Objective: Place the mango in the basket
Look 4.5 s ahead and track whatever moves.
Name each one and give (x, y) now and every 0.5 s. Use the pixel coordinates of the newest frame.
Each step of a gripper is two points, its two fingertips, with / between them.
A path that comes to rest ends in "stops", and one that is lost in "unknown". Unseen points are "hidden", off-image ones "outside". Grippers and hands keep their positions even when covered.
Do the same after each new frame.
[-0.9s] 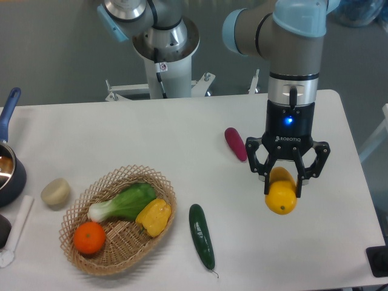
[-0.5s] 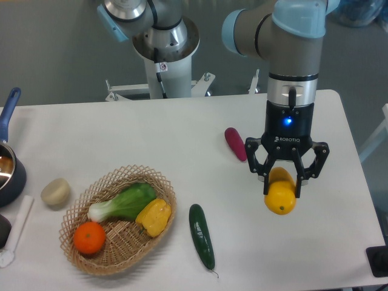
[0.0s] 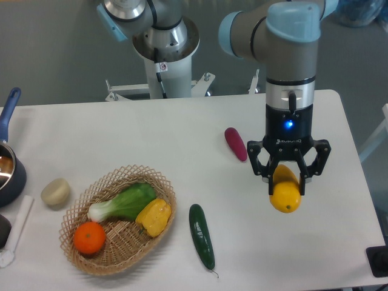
yellow mango: (285, 189) (240, 193) (194, 199) (151, 206) (131, 201) (118, 199) (122, 221) (124, 233) stops
gripper: (303, 192)/(280, 192) (277, 191)/(256, 194) (204, 198)/(187, 201) (162, 208)/(146, 208) (137, 212)/(122, 210) (125, 211)/(110, 208) (128, 212)/(106, 206) (126, 203)/(94, 197) (206, 202)/(169, 200) (274, 174)/(236, 165)

